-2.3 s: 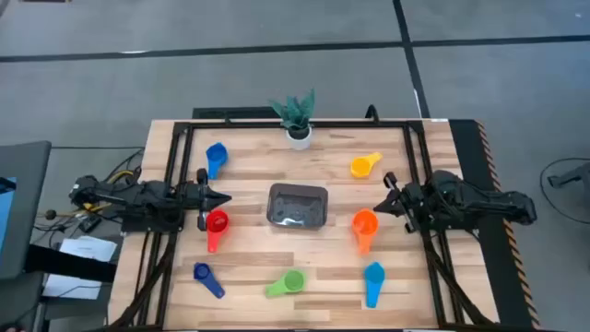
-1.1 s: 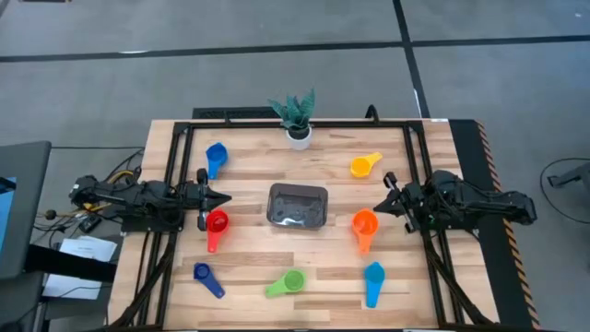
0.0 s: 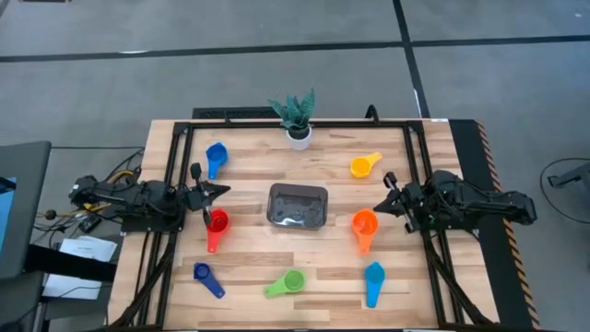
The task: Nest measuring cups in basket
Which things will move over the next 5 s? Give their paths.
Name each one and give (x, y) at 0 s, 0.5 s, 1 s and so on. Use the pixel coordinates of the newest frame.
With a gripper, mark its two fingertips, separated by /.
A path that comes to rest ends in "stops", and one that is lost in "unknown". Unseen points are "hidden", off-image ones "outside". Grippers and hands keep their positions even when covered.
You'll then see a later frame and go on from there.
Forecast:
robot's left gripper: (231, 188)/(231, 188) (231, 188)/(231, 188) (227, 177)/(227, 177) (229, 180)/(229, 180) (227, 180)/(227, 180) (219, 187)/(219, 187) (210, 206)/(211, 207) (202, 186)/(204, 189) (199, 188)/(202, 190) (197, 193)/(201, 196) (198, 194)/(202, 198)
robot's right gripper: (374, 211)/(373, 209) (375, 209)/(374, 207) (391, 197)/(390, 194) (379, 154)/(379, 154) (344, 162)/(344, 161) (292, 170)/(293, 170) (247, 187)/(250, 182) (225, 205)/(231, 195) (219, 213)/(224, 201) (225, 217)/(228, 204) (230, 219)/(232, 210)

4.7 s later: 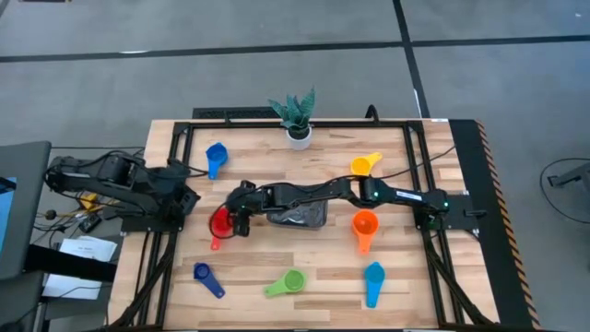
red measuring cup: (220, 226) (232, 230) (231, 230) (231, 203) (238, 189) (237, 180) (237, 178) (238, 173) (241, 164) (244, 155) (246, 137)
robot's left gripper: (198, 194)/(201, 197) (198, 194)/(202, 198) (198, 194)/(202, 197) (199, 189)/(203, 192) (211, 180)/(215, 185) (226, 178)/(231, 189) (224, 186)/(229, 195) (228, 184)/(234, 192) (239, 190)/(240, 191) (248, 180)/(248, 180) (256, 163)/(256, 163)
robot's right gripper: (229, 217)/(232, 206) (231, 217)/(232, 212) (232, 215)/(232, 214) (235, 187)/(235, 187) (243, 175)/(243, 174) (245, 167)/(246, 167) (248, 160)/(248, 160) (246, 162)/(246, 161) (247, 157)/(248, 156) (254, 153)/(258, 147) (276, 148)/(286, 138)

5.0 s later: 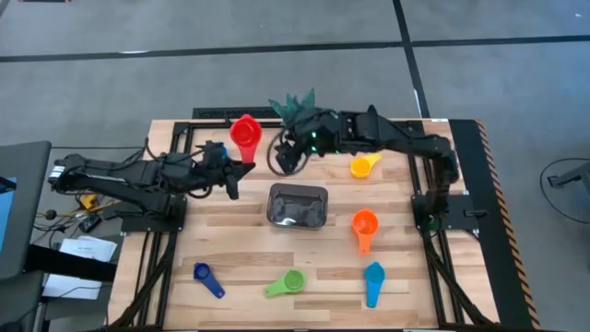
red measuring cup: (246, 137) (284, 162) (312, 175) (311, 177) (311, 180) (322, 177) (344, 205) (360, 224) (363, 226) stops
robot's left gripper: (256, 163)/(256, 163) (288, 186)/(288, 186) (316, 202)/(316, 202) (319, 203)/(319, 203) (318, 206)/(318, 206) (317, 203)/(315, 209) (299, 187)/(299, 195) (290, 179)/(291, 187) (289, 176)/(290, 184) stops
robot's right gripper: (276, 148)/(286, 138) (313, 168)/(322, 163) (326, 178)/(333, 177) (311, 193)/(318, 191) (311, 195)/(312, 194) (322, 192)/(322, 192) (343, 220)/(343, 220) (361, 238)/(361, 238) (363, 238)/(363, 238) (363, 240)/(364, 240) (365, 243)/(368, 244)

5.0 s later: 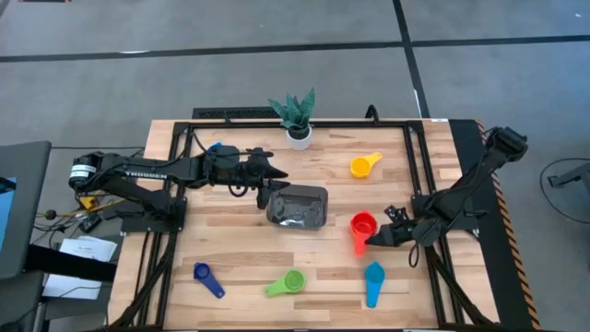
robot's left gripper: (288, 175)/(290, 182) (276, 170)/(278, 177) (227, 147)/(233, 151) (214, 155)/(220, 158) (206, 163)/(214, 165) (203, 167)/(216, 169) (205, 169)/(218, 171) (210, 172)/(220, 173) (214, 175)/(221, 176) (217, 174)/(223, 175) (221, 169)/(225, 170)
robot's right gripper: (365, 243)/(368, 244) (372, 231)/(376, 231) (350, 197)/(352, 196) (343, 178)/(344, 176) (341, 173)/(344, 169) (341, 172)/(344, 168) (340, 172)/(343, 168) (340, 174)/(343, 170) (340, 173)/(343, 169) (340, 173)/(343, 169) (335, 175)/(339, 173)

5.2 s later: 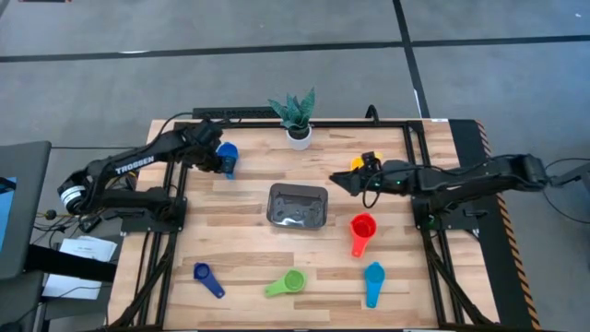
blue measuring cup: (228, 158) (228, 158) (228, 158) (230, 157) (234, 154) (240, 151) (244, 155) (252, 158) (261, 165) (292, 188) (337, 219)
robot's left gripper: (221, 168)/(225, 169) (223, 172)/(233, 171) (227, 169)/(235, 168) (231, 166)/(231, 166) (237, 164)/(237, 164) (240, 167)/(240, 168) (246, 169)/(246, 169) (254, 175)/(254, 175) (260, 177)/(260, 178) (258, 174)/(256, 178) (257, 172)/(256, 176)
robot's right gripper: (328, 177)/(332, 174) (328, 179)/(331, 176) (328, 180)/(331, 177) (328, 180)/(331, 177) (328, 179)/(330, 177) (303, 171)/(307, 167) (268, 184)/(273, 179) (256, 186)/(260, 181) (259, 188)/(259, 188) (294, 223)/(294, 223) (337, 245)/(337, 245)

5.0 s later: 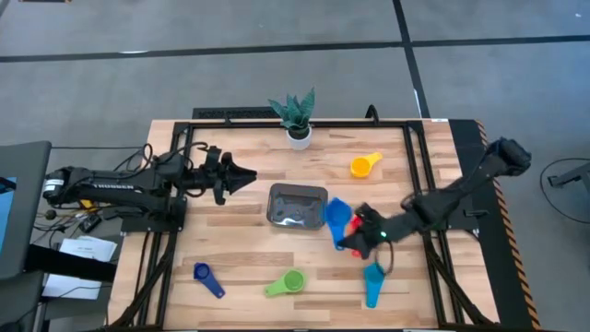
blue measuring cup: (337, 219) (363, 228) (366, 225) (364, 225) (362, 227) (362, 230) (363, 231) (362, 232) (362, 233) hidden hidden
robot's right gripper: (337, 245)/(337, 245) (359, 249)/(359, 249) (362, 246)/(362, 246) (362, 245)/(362, 245) (359, 247)/(359, 247) (359, 248)/(360, 249) (360, 258)/(363, 262) (363, 260)/(366, 262) (352, 244)/(353, 244) (342, 240)/(342, 240) (352, 248)/(352, 248)

